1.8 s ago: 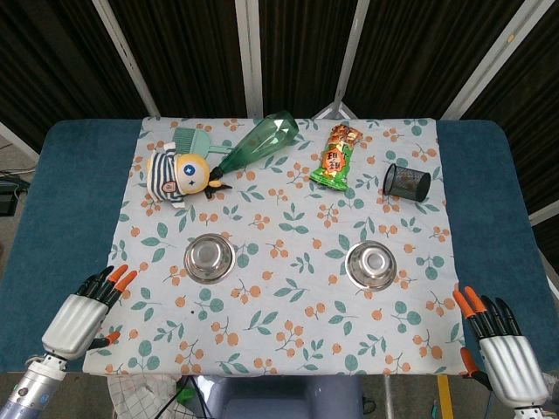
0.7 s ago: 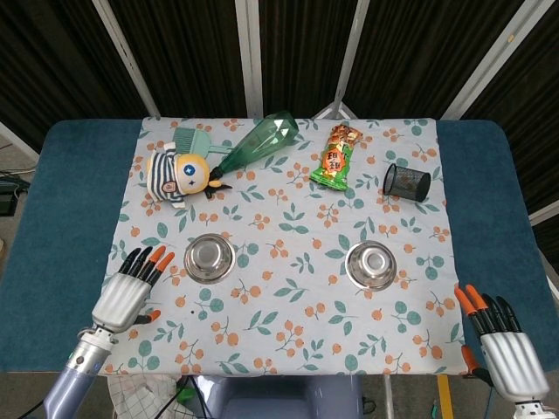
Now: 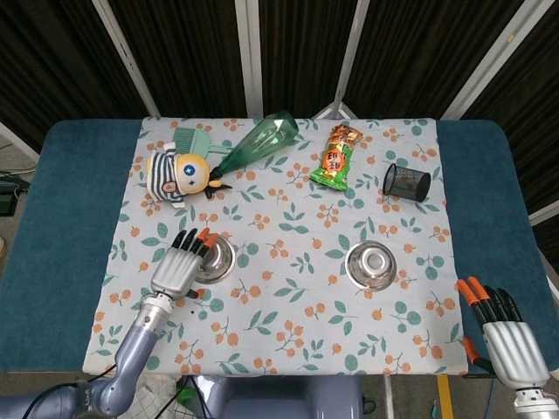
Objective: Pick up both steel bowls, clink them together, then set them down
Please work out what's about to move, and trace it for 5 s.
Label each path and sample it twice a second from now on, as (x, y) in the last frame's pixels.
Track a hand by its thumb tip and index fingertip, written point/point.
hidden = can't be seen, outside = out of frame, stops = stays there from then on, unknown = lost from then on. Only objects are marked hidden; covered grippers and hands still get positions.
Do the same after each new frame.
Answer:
steel bowl: (210, 258) (210, 258) (211, 259) (215, 259) (219, 258) (215, 262) (207, 269) (208, 271) (213, 271) (215, 272) (220, 271)
left robot hand: (204, 291)/(218, 234) (210, 287)/(223, 232) (214, 286)/(227, 233) (217, 286)/(230, 234) (220, 286)/(233, 234) (215, 290)/(230, 238) (208, 298)/(223, 248) (208, 300)/(225, 250) (211, 301)/(230, 250) (214, 301)/(231, 251) (217, 301)/(236, 250)
right robot hand: (464, 336)/(459, 280) (467, 336)/(462, 279) (469, 336)/(465, 278) (456, 331)/(448, 275) (414, 312)/(398, 262) (378, 294)/(358, 247) (370, 289)/(351, 243) (369, 287)/(350, 239) (369, 284)/(351, 241) (371, 286)/(353, 245) (375, 284)/(358, 243)

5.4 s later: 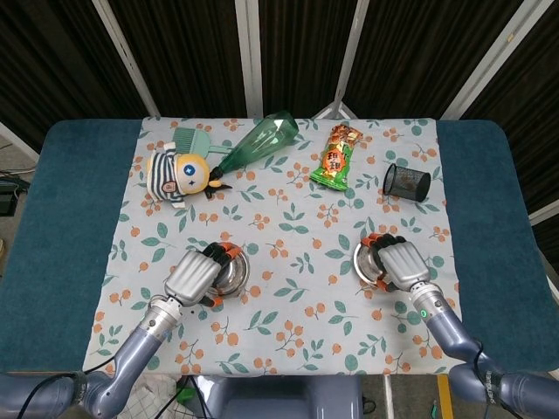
steel bowl: (224, 271) (232, 264) (231, 261) (236, 262) (257, 266) (271, 273) (278, 275) (282, 279) (281, 289) (283, 284) (282, 281)
steel bowl: (378, 262) (373, 257) (370, 253) (362, 255) (336, 266) (319, 267) (311, 269) (309, 270) (324, 263) (321, 270) (308, 283)
left robot hand: (221, 300)/(241, 249) (233, 294)/(246, 240) (236, 294)/(241, 236) (240, 296)/(246, 238) (259, 301)/(267, 243) (271, 308)/(282, 251) (279, 310)/(289, 254) (285, 315)/(293, 260) (281, 326)/(294, 271) (283, 319)/(296, 266) (287, 314)/(297, 262)
right robot hand: (378, 281)/(362, 240) (370, 279)/(359, 232) (366, 269)/(360, 223) (359, 263)/(350, 225) (335, 273)/(322, 237) (320, 274)/(305, 238) (311, 276)/(298, 240) (308, 276)/(297, 240) (323, 268)/(312, 232) (321, 275)/(307, 240) (308, 291)/(299, 252)

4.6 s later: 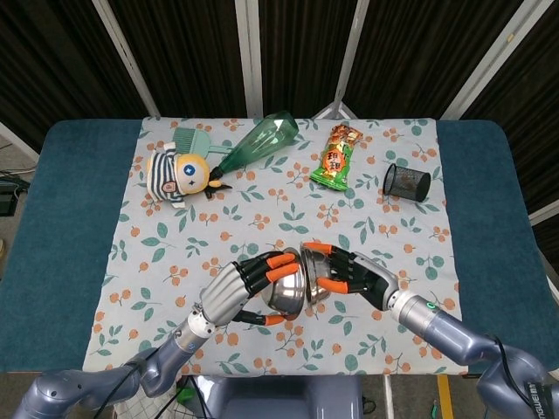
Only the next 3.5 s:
steel bowl: (284, 284) (282, 282) (284, 292) (268, 273) (254, 263) (256, 266) (249, 278) (253, 285)
steel bowl: (317, 275) (307, 284) (319, 271) (348, 264) (369, 242) (361, 265) (360, 273) (356, 287)
left robot hand: (285, 318)/(298, 266) (287, 314)/(297, 262) (285, 326)/(299, 274) (268, 307)/(285, 255) (258, 293)/(272, 240) (256, 296)/(273, 244) (249, 306)/(266, 248) (262, 310)/(266, 251)
right robot hand: (317, 280)/(303, 244) (307, 292)/(299, 252) (319, 280)/(313, 242) (345, 279)/(337, 236) (365, 265)/(357, 218) (360, 291)/(344, 250) (362, 297)/(338, 251) (349, 306)/(337, 256)

